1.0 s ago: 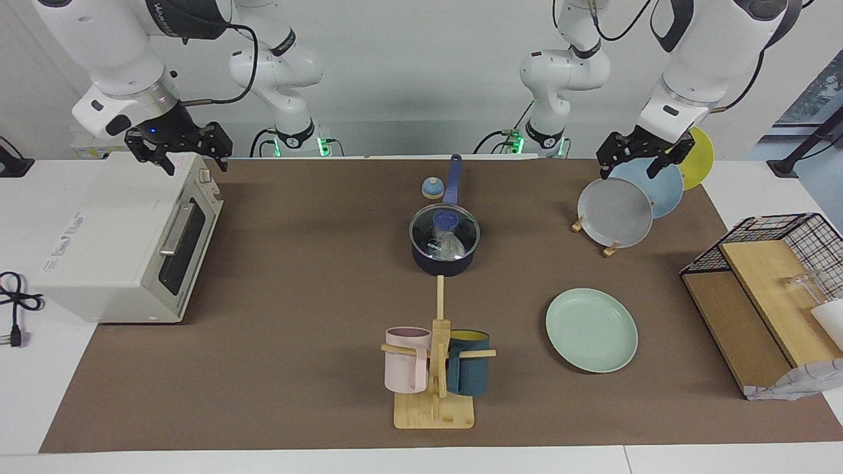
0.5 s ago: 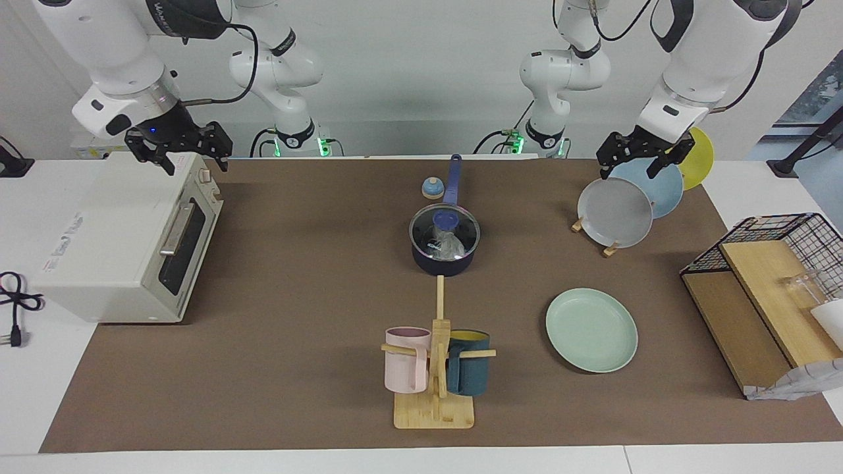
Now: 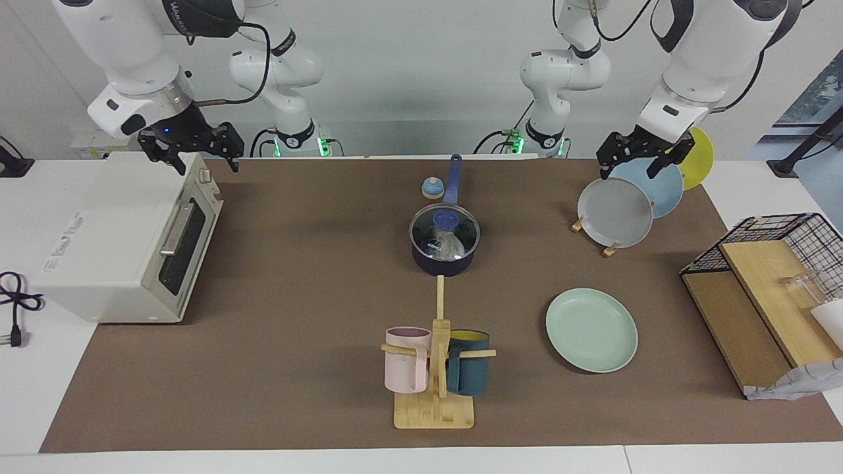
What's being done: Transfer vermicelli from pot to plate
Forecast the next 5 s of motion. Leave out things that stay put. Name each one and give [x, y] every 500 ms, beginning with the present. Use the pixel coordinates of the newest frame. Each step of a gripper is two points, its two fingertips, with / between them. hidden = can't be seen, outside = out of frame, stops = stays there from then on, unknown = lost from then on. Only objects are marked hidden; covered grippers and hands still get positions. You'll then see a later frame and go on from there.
glass lid with blue knob: [444, 233] [444, 233] [444, 233] [444, 233] [444, 233] [444, 233] [444, 233] [440, 233] [402, 240] [330, 260] [289, 285]
robot's left gripper: [607, 176]/[650, 175] [607, 176]/[650, 175] [607, 176]/[650, 175] [607, 177]/[651, 175] [608, 177]/[652, 175] [608, 177]/[652, 175] [608, 177]/[652, 175] [609, 178]/[652, 176] [600, 180]/[644, 177] [487, 205]/[526, 200] [432, 237]/[465, 231]
robot's right gripper: [185, 172]/[233, 169] [282, 181]/[328, 180] [385, 204]/[425, 204] [414, 213]/[453, 215] [431, 217]/[467, 218] [429, 221]/[465, 222] [434, 223]/[459, 224] [433, 223]/[458, 224] [388, 228]/[417, 226] [311, 249]/[341, 244] [270, 280]/[299, 273]

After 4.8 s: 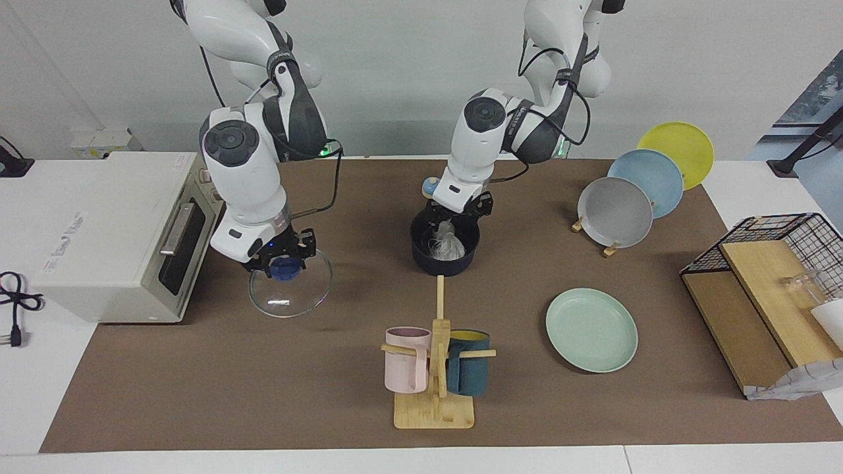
white vermicelli bundle: [447, 241] [447, 241] [447, 242] [448, 241] [522, 236] [593, 289] [601, 327] [597, 338] stops
robot's left gripper: [436, 231]/[471, 226] [427, 241]/[460, 235] [427, 245]/[453, 242] [442, 240]/[450, 239] [517, 223]/[525, 222] [604, 278]/[612, 277] [596, 320]/[603, 319] [593, 325]/[610, 324] [610, 270]/[651, 266] [618, 187]/[662, 184] [609, 182]/[652, 179]
robot's right gripper: [272, 273]/[302, 266] [273, 284]/[301, 277] [270, 290]/[296, 282] [265, 291]/[302, 280] [248, 272]/[290, 262] [231, 210]/[277, 205] [199, 180]/[246, 179] [202, 183]/[250, 181] [196, 173]/[243, 172] [188, 175]/[235, 175] [179, 178]/[225, 179]

